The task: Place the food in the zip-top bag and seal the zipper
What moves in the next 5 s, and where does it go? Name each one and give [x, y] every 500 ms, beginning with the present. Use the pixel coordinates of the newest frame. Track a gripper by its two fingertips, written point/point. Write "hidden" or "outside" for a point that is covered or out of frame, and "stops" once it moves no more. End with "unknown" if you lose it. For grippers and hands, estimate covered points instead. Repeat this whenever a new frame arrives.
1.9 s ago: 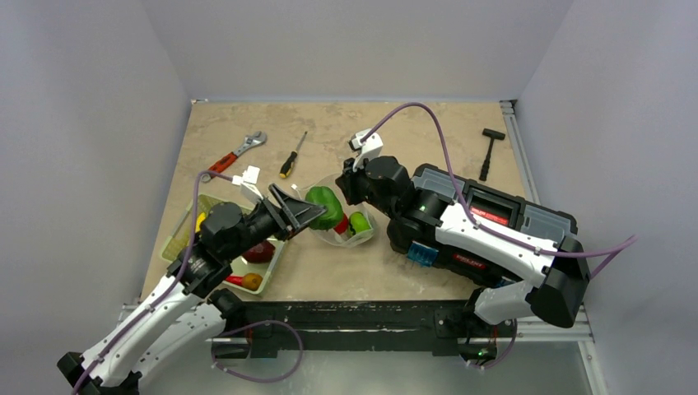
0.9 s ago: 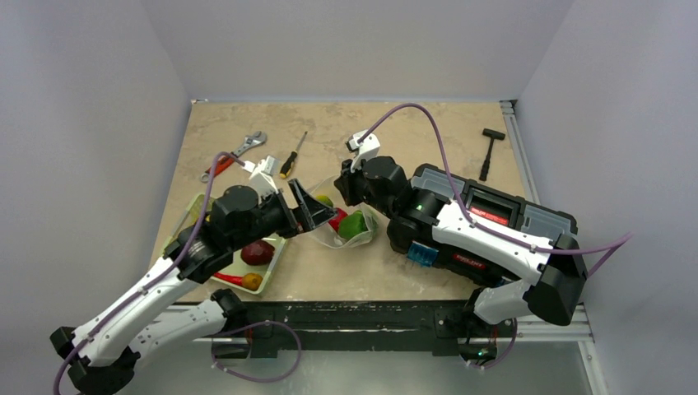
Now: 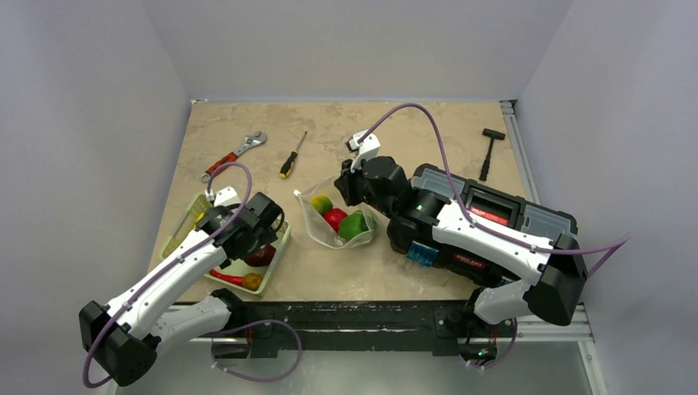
dark red apple: [258, 253] [259, 254] [266, 249] [293, 219] [325, 207] [325, 201] [328, 214] stops
orange-brown fruit: [252, 282] [253, 282] [253, 277] [256, 255] [262, 250] stops
yellow-green mango: [321, 204] [321, 204] [321, 204] [321, 204] hidden hidden [330, 193] stops
robot's left gripper: [229, 257]/[262, 239] [244, 262]/[270, 242] [246, 265]/[269, 246] [249, 220]/[272, 208] [318, 207]/[335, 223] [314, 206]/[337, 217] [297, 198]/[330, 205] [279, 199]/[311, 206] [242, 243]/[276, 233] [242, 266]/[270, 244] [253, 269]/[274, 250]

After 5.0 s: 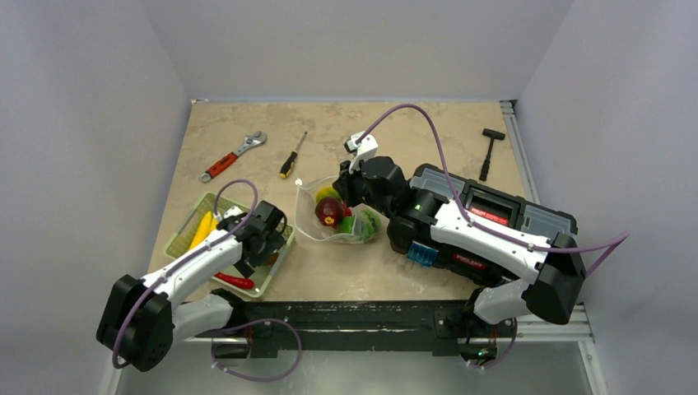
dark red apple: [329, 211] [329, 211] [329, 211] [330, 209] [330, 209] [329, 210] [328, 207] [329, 206] [332, 208] [331, 200] [331, 197]
orange-brown fruit: [265, 255] [268, 219] [307, 208] [335, 224] [340, 230] [340, 230] [341, 232] [342, 233] [336, 234] [331, 225] [331, 219]
yellow-green mango: [328, 195] [328, 195] [328, 195] [328, 195] [328, 195] [328, 195] [321, 194] [317, 201] [319, 208] [321, 208] hidden
robot's left gripper: [252, 269]/[275, 248] [250, 242]/[266, 229] [302, 205]/[313, 207] [325, 216]/[342, 220] [310, 216]/[329, 218] [291, 229]/[312, 228] [318, 226]/[319, 226] [319, 229]/[320, 229] [318, 214]/[319, 214] [319, 224]/[320, 224] [320, 228]/[321, 228]
robot's right gripper: [333, 184]/[335, 183] [333, 184]/[335, 183] [333, 185]/[334, 184] [333, 185]/[334, 184] [333, 185]/[335, 184] [333, 185]/[334, 184] [343, 182]/[345, 181] [337, 180]/[339, 180] [341, 164]/[343, 163] [343, 194]/[344, 193] [336, 180]/[338, 179]

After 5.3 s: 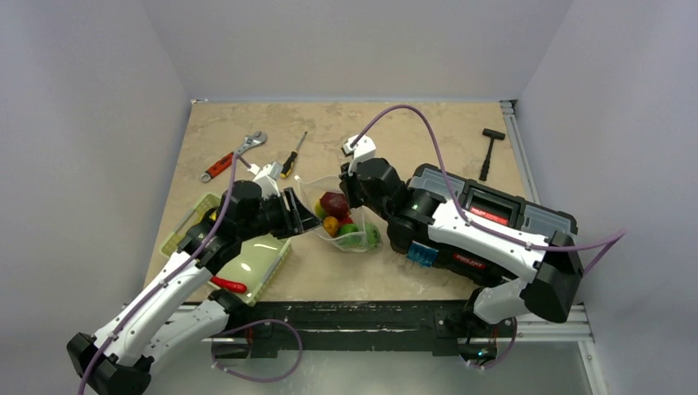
green bell pepper: [350, 235] [356, 232] [361, 235] [364, 238] [366, 240] [366, 240] [366, 240] [362, 235] [351, 224] stops
orange-brown fruit: [330, 225] [335, 229] [339, 232] [340, 236] [340, 238] [340, 239] [341, 240] [340, 234] [331, 220] stops
yellow banana bunch: [206, 230] hidden [205, 240] [206, 236] [207, 231] [203, 228] [212, 218] [256, 185] [281, 181] [303, 182] [306, 187]
red chili pepper: [224, 283] [224, 283] [224, 283] [228, 277] [233, 270] [233, 264] stops
clear zip-top bag: [339, 216] [342, 218] [348, 221] [351, 225] [352, 228] [352, 228] [352, 228] [349, 221] [341, 211] stops
light green basket: [228, 248] [228, 248] [228, 248] [232, 243] [238, 237] [224, 235] stops
robot's left gripper: [311, 223]/[321, 221] [230, 231]/[266, 229] [191, 239]/[229, 228] [189, 239]/[225, 240] [190, 236]/[220, 240] [199, 233]/[209, 233] [210, 218]/[220, 215] [260, 195]/[266, 190] [290, 189]/[290, 182] [309, 185]/[309, 180] [312, 195]/[313, 191]
robot's right gripper: [341, 184]/[343, 184] [344, 182]/[346, 181] [352, 186]/[353, 185] [354, 187]/[356, 186] [353, 187]/[355, 186] [353, 187]/[355, 186] [351, 190]/[353, 189] [349, 183]/[351, 182] [342, 170]/[344, 170] [336, 173]/[337, 173] [341, 172]/[343, 172]

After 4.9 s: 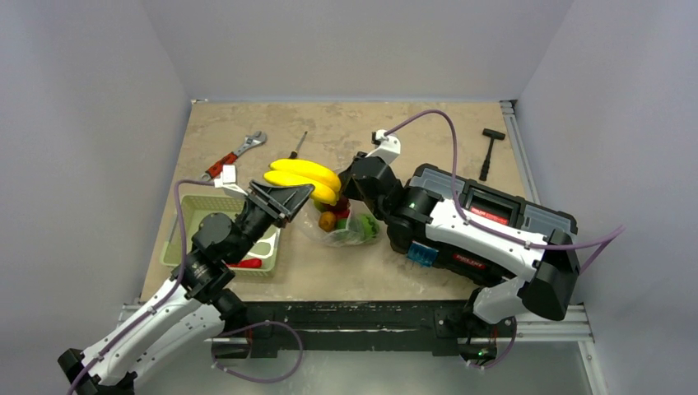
yellow banana bunch: [304, 179] [316, 199] [328, 204] [334, 211] [339, 216] [334, 216] [332, 213] [332, 216] [326, 218] [333, 220] [326, 224]
green grape bunch: [368, 226] [370, 219] [370, 218] [369, 216] [368, 214] [362, 211] [365, 207] [364, 208] [358, 213] [362, 212] [356, 217]
robot's left gripper: [312, 190]/[313, 186] [319, 206]/[321, 203] [342, 220]/[345, 216] [340, 221]/[346, 219] [341, 230]/[348, 228] [316, 228]/[339, 226] [293, 234]/[314, 233] [309, 236]/[318, 236] stops
robot's right gripper: [340, 174]/[341, 175] [340, 167]/[342, 168] [337, 167]/[339, 167] [331, 165]/[333, 165] [328, 167]/[330, 168] [329, 168]/[330, 168] [329, 168]/[331, 168] [327, 171]/[329, 172] [324, 175]/[325, 175] stops

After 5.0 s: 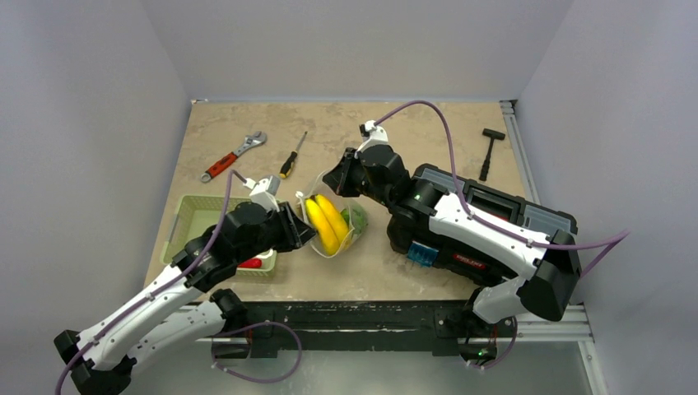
green bell pepper: hidden hidden hidden [340, 238] [339, 239] [337, 241] [340, 242] [351, 234] [358, 230] stops
dark red apple: hidden [332, 201] [329, 205] [329, 213] [328, 217] [327, 220] [329, 222] [338, 216] [345, 210] stops
yellow banana bunch: [326, 224] [333, 218] [329, 221] [326, 226] [324, 229] [323, 233] [320, 239] [334, 238] [342, 235] [345, 237] [345, 240]
clear zip-top bag: [332, 217] [338, 213] [333, 217] [330, 224] [328, 228] [326, 231] [330, 234] [338, 232] [347, 230] stops
yellow-green mango: hidden hidden hidden [312, 218] [313, 217] [314, 211] hidden [315, 236] hidden hidden hidden
green grape bunch: [356, 217] [363, 210] [358, 220] [356, 238] [354, 247] [351, 249] [353, 250] hidden hidden hidden hidden
robot's left gripper: [310, 232]/[317, 231] [316, 234]/[317, 234] [314, 229]/[314, 229] [312, 237]/[313, 236] [314, 237]/[315, 237] [311, 228]/[312, 228] [307, 235]/[315, 234] [250, 235]/[283, 232] [230, 247]/[259, 222] [240, 270]/[249, 242] [243, 273]/[249, 248]
robot's right gripper: [324, 177]/[326, 177] [324, 176]/[326, 176] [330, 174]/[332, 174] [333, 194]/[337, 192] [330, 202]/[340, 197] [324, 197]/[326, 196] [334, 202]/[336, 201] [342, 191]/[344, 190] stops

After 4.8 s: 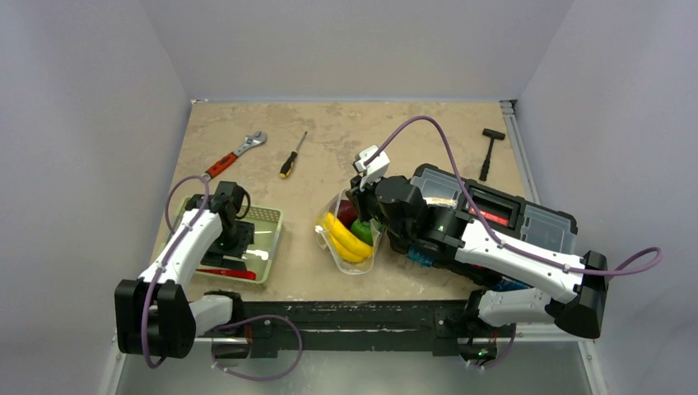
green bell pepper: [362, 231] [361, 232] [360, 233] [356, 231] [352, 231] stops
dark red apple: [348, 213] [346, 214] [344, 215] [339, 213] [335, 212] [334, 211] [336, 209] [339, 208] stops
yellow banana bunch: [346, 239] [345, 240] [343, 241] [341, 239] [338, 240] [335, 238] [332, 234] stops
red chili pepper: [228, 273] [227, 269] [225, 261] [236, 231] [288, 228] [324, 229] [329, 232] [331, 233] [335, 239] [335, 245] [335, 245]
robot's left gripper: [243, 270]/[250, 245] [245, 279]/[251, 257] [247, 269]/[249, 260] [251, 226]/[257, 218] [298, 246]/[302, 248] [325, 271]/[330, 272] [334, 256]/[340, 252] [336, 240]/[345, 224] [317, 239]/[332, 225] [310, 253]/[324, 249] [321, 248]/[329, 246]
robot's right gripper: [347, 192]/[348, 191] [345, 193]/[347, 192] [344, 194]/[346, 193] [337, 194]/[339, 193] [331, 192]/[333, 191] [331, 190]/[332, 190] [338, 191]/[340, 191] stops

